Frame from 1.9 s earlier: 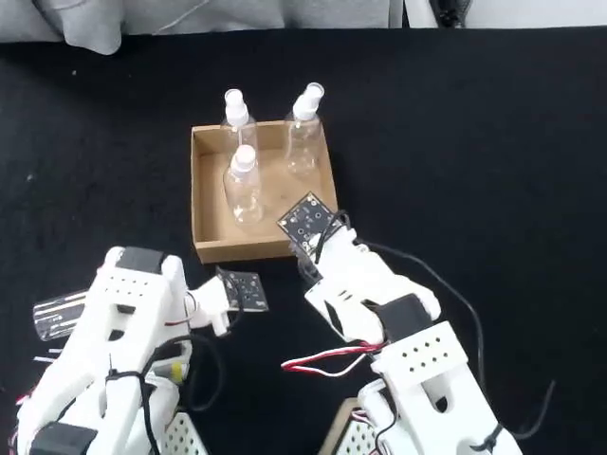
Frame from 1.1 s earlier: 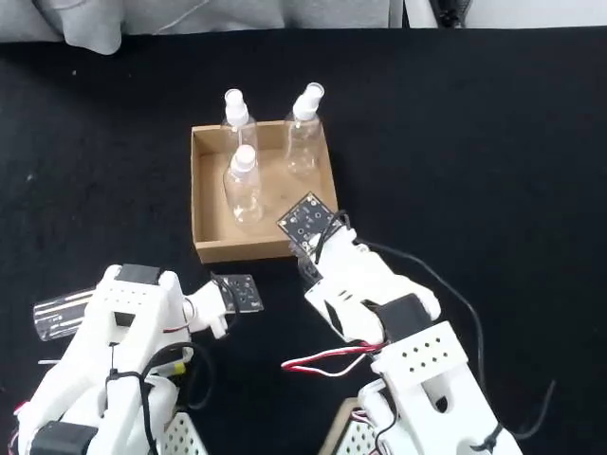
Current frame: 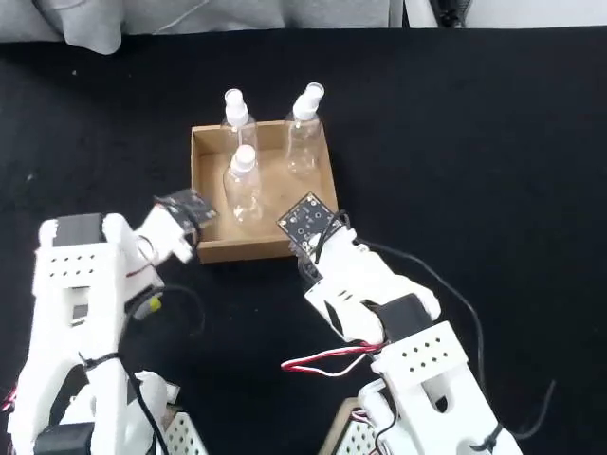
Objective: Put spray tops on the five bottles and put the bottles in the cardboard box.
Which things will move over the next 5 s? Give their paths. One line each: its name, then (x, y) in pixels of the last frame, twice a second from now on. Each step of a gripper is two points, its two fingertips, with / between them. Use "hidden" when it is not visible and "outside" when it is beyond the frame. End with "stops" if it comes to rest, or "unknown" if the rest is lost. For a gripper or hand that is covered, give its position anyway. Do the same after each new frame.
clear plastic bottle: (319, 258) (319, 258) (319, 258) (319, 258) (316, 261) (312, 265) (295, 275) (284, 284) (275, 294) (267, 303) (266, 303)
white spray top with tube: (118, 309) (114, 306) (116, 286) (112, 273) (117, 261) (124, 249) (126, 233) (126, 228) (125, 226) (124, 225) (140, 232)
left gripper: (157, 305)/(147, 295) (150, 288)/(138, 279) (146, 257)/(131, 251) (131, 239)/(113, 239) (122, 222)/(105, 228) (115, 205)/(99, 217) (109, 193)/(93, 208) (106, 191)/(90, 206) (103, 191)/(87, 207) (100, 191)/(84, 208) (118, 197)/(102, 214)
right gripper: (302, 270)/(332, 248) (302, 270)/(332, 248) (302, 270)/(332, 248) (302, 270)/(332, 248) (300, 272)/(331, 250) (297, 275)/(329, 253) (276, 284)/(310, 259) (265, 295)/(299, 266) (257, 307)/(291, 272) (249, 318)/(282, 279) (249, 318)/(280, 278)

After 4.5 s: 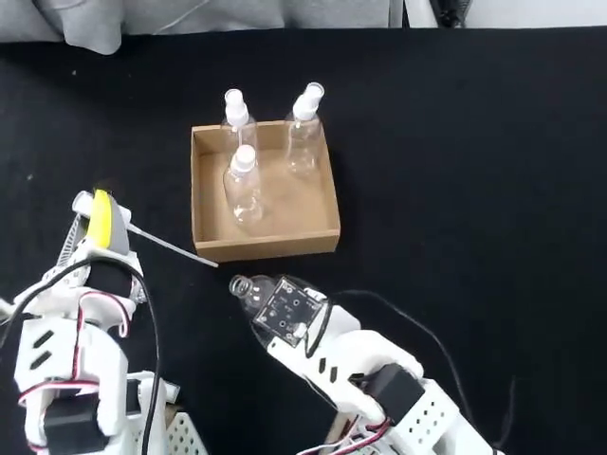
white spray top with tube: (124, 225) (140, 232) (155, 239) (175, 247) (185, 252) (191, 256) (214, 263) (237, 271) (239, 267) (242, 264) (244, 260)
left gripper: (100, 191)/(84, 208) (118, 197)/(102, 214) (137, 204)/(120, 220) (162, 210)/(143, 226) (175, 215)/(155, 230) (183, 219)/(163, 234) (209, 232)/(188, 243) (236, 244)/(214, 252) (245, 245)/(216, 254) (254, 246)/(217, 255) (263, 246)/(218, 257)
right gripper: (249, 318)/(282, 279) (249, 318)/(280, 278) (249, 318)/(279, 277) (249, 318)/(278, 277) (247, 317)/(278, 277) (245, 315)/(277, 276) (244, 314)/(275, 275) (242, 312)/(274, 274) (241, 310)/(275, 272) stops

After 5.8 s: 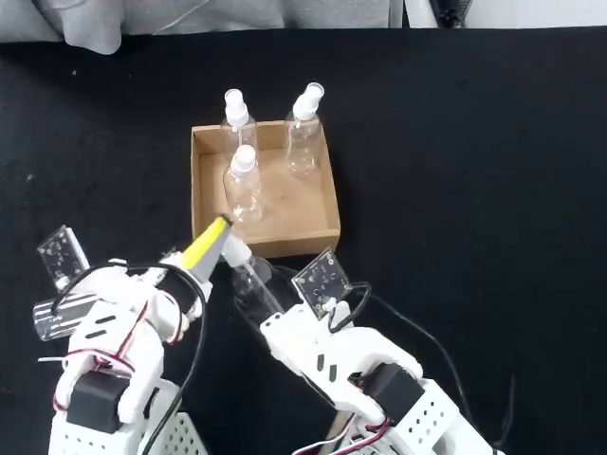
clear plastic bottle: (259, 289) (258, 288) (256, 287) (255, 285) (255, 285) (256, 287) (258, 288) (257, 288) (255, 288) (263, 281) (272, 272)
white spray top with tube: (243, 262) (242, 258) (242, 255) (241, 251) (246, 250) (274, 272) (281, 280) (277, 280) (273, 281) (279, 275) (288, 269)
left gripper: (226, 217)/(182, 246) (218, 214)/(175, 245) (209, 211)/(168, 244) (201, 208)/(161, 243) (232, 221)/(188, 248) (270, 242)/(223, 253) (277, 248)/(228, 255) (233, 230)/(188, 249) (190, 211)/(147, 243) (174, 206)/(133, 241) (164, 205)/(125, 239)
right gripper: (234, 301)/(272, 266) (234, 299)/(272, 264) (233, 297)/(271, 261) (232, 295)/(270, 259) (232, 295)/(271, 259) (234, 296)/(272, 260) (236, 297)/(275, 261) (234, 297)/(273, 262) (233, 297)/(272, 262) (240, 288)/(279, 255) (249, 277)/(290, 246)

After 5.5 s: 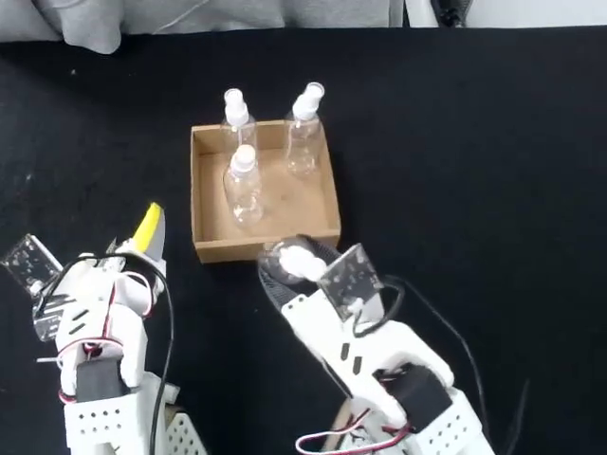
clear plastic bottle: (282, 263) (283, 232) (296, 193) (301, 167) (293, 168) (299, 173) (302, 173) (303, 175) stops
white spray top with tube: (297, 263) (302, 240) (306, 190) (307, 156) (298, 155) (301, 156) (304, 153) (306, 153) (308, 154) stops
left gripper: (155, 203)/(117, 238) (142, 202)/(106, 239) (143, 206)/(107, 241) (143, 206)/(107, 241) (143, 206)/(107, 241) (143, 206)/(107, 241) (143, 206)/(107, 241) (144, 208)/(108, 243) stops
right gripper: (259, 266)/(300, 236) (259, 239)/(303, 204) (267, 196)/(316, 171) (276, 167)/(321, 155) (268, 166)/(313, 156) (277, 168)/(319, 160) (282, 165)/(322, 161) (282, 168)/(324, 163) (283, 170)/(325, 164) (284, 171)/(327, 165) (285, 171)/(330, 165)

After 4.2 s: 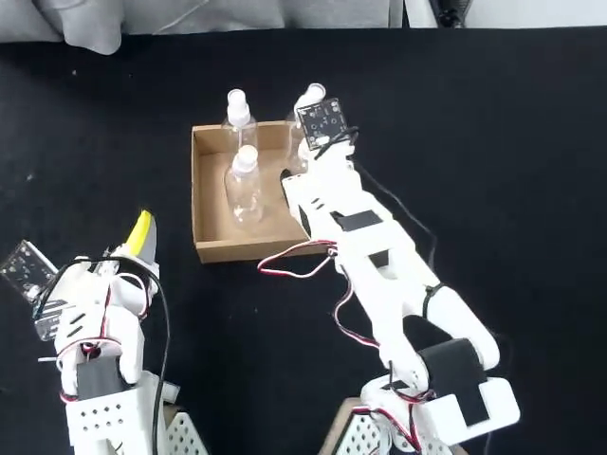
left gripper: (145, 210)/(109, 246) (145, 210)/(109, 246) (145, 210)/(109, 246) (145, 210)/(109, 246) (145, 210)/(109, 246) (123, 211)/(86, 248) (102, 211)/(63, 251) (65, 213)/(25, 256) (0, 266)/(0, 313) outside outside
right gripper: (284, 172)/(325, 165) (285, 171)/(328, 165) (283, 174)/(331, 165) (278, 183)/(335, 165) (281, 187)/(338, 168) (291, 202)/(348, 179) (301, 218)/(357, 191) (311, 229)/(367, 205) (296, 260)/(349, 226) (234, 292)/(270, 249) (190, 307)/(210, 262)

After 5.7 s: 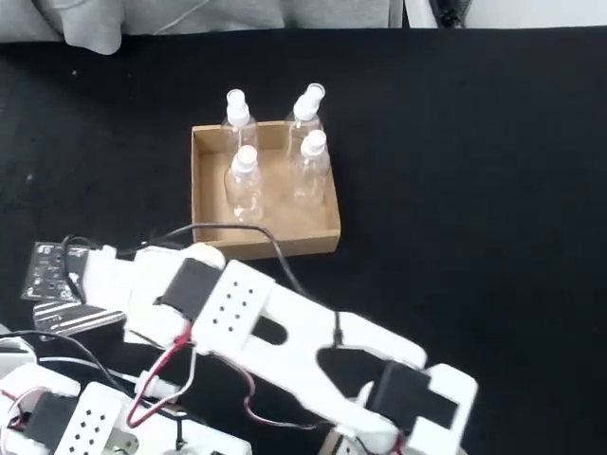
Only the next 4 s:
right gripper: (129, 329)/(126, 279) (105, 329)/(101, 281) (93, 330)/(89, 283) (89, 330)/(83, 285) (87, 330)/(80, 286) (86, 331)/(77, 288) (82, 330)/(72, 291) stops

